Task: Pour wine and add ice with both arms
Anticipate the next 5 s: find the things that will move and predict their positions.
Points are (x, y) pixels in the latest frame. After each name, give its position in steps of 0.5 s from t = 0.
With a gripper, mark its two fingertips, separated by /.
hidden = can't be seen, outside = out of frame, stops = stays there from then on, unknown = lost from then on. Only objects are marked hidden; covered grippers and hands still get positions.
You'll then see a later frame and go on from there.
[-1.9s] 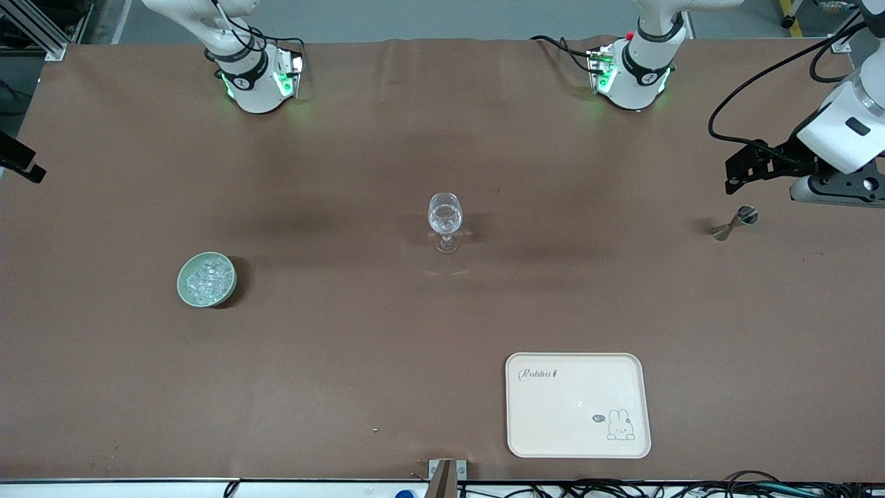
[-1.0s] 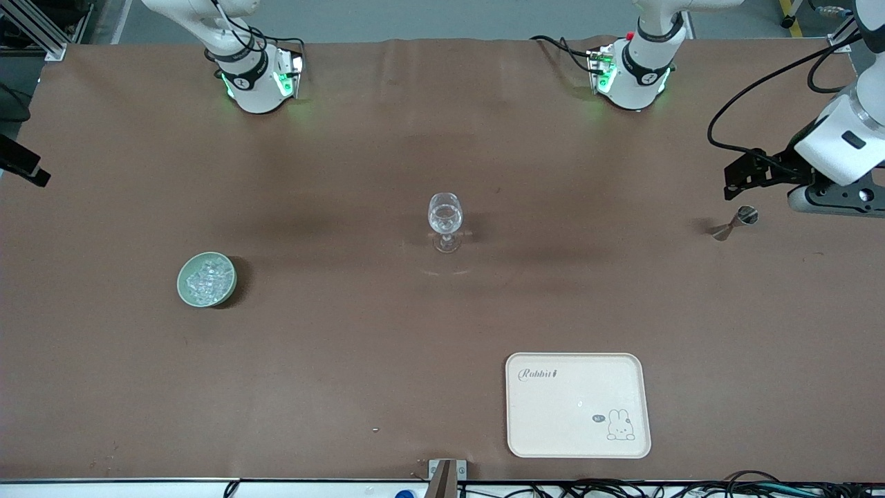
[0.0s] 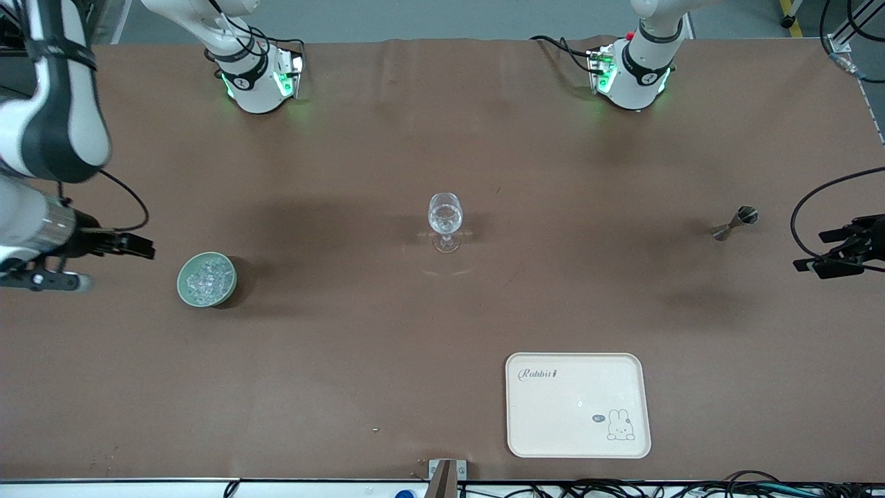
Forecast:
steel jigger: (736, 223) (736, 223) (736, 223) (736, 223) (736, 223) (736, 223) (735, 224) (734, 227) (738, 226) (713, 235) (636, 223)
clear ice cube: (213, 279) (213, 279) (213, 279) (213, 279) (213, 279) (213, 279) (212, 279) (210, 279) (173, 273) (82, 214) (37, 178)
robot's left gripper: (798, 265)/(821, 239) (801, 272)/(806, 240) (776, 262)/(778, 229) (757, 243)/(758, 211) (740, 239)/(741, 208) (733, 240)/(732, 212) (729, 238)/(727, 216) (727, 233)/(726, 226) (730, 233)/(729, 226) (705, 244)/(705, 235) (623, 227)/(626, 217)
robot's right gripper: (109, 251)/(154, 253) (166, 269)/(205, 269) (184, 277)/(215, 277) (193, 281)/(218, 280) (196, 281)/(217, 281) (199, 282)/(217, 281) (203, 282)/(214, 282) (202, 281)/(212, 281) (168, 274)/(178, 275) (77, 213)/(90, 214) (30, 175)/(45, 177)

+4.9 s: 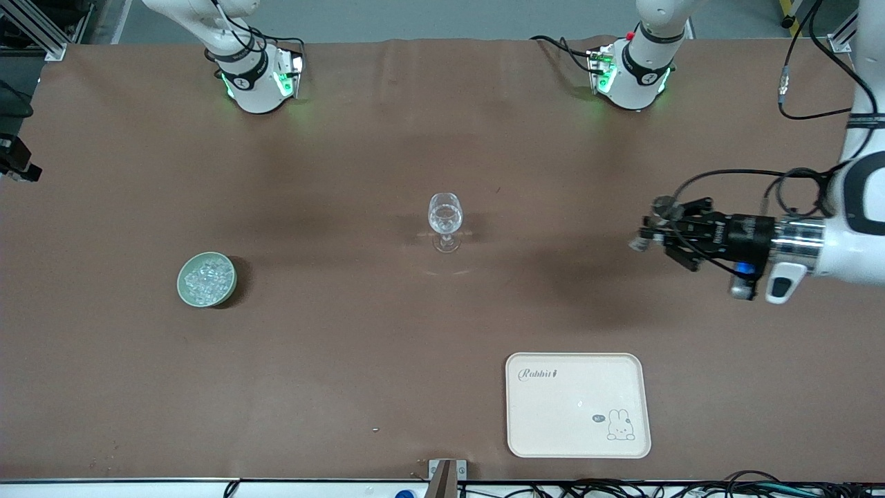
steel jigger: (650, 227) (526, 191) (472, 190) (466, 203) (469, 214) (472, 220) (470, 211) (492, 232) (542, 298) (594, 350) (628, 379)
clear ice cube: (36, 178) (42, 178) (44, 177) (45, 176) (46, 176) (46, 176) (47, 175) (81, 175) (185, 177) (330, 184) (423, 192)
robot's left gripper: (637, 230)/(640, 221) (516, 199)/(521, 191) (470, 201)/(475, 193) (469, 221)/(474, 213) (472, 227)/(476, 219) (470, 228)/(475, 221) (467, 220)/(472, 212) (492, 240)/(495, 231) (542, 316)/(541, 306) (608, 377)/(603, 368) (622, 390)/(616, 382)
robot's right gripper: (30, 175)/(45, 177) (36, 176)/(51, 177) (38, 175)/(53, 176) (39, 173)/(54, 175) (40, 173)/(55, 174) (40, 172)/(55, 174) (41, 173)/(56, 174) (57, 171)/(71, 173) (185, 173)/(198, 176) (336, 179)/(348, 183) (419, 188)/(429, 193)

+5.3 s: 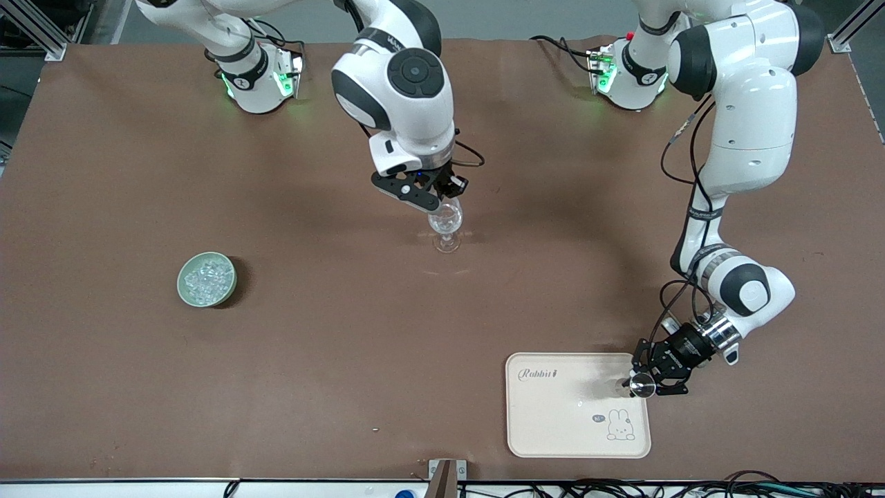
steel jigger: (637, 385) (612, 394) stops
clear ice cube: (449, 198) (451, 208) (451, 210) (449, 213) stops
robot's left gripper: (631, 396)/(625, 388) (614, 401)/(607, 394) (632, 414)/(604, 385) (631, 394)/(611, 357) (636, 372)/(637, 335) (675, 375)/(690, 341) (717, 361)/(741, 332) (720, 270)/(774, 265) (717, 183)/(774, 184) (699, 184)/(753, 185) (703, 203)/(758, 205)
robot's right gripper: (432, 191)/(442, 196) (438, 198)/(448, 203) (436, 202)/(446, 206) (436, 204)/(446, 208) (431, 202)/(450, 210) (402, 207)/(441, 227) (250, 216)/(298, 238) (96, 211)/(153, 228) outside/(37, 182) outside/(55, 176) (2, 172)/(61, 179)

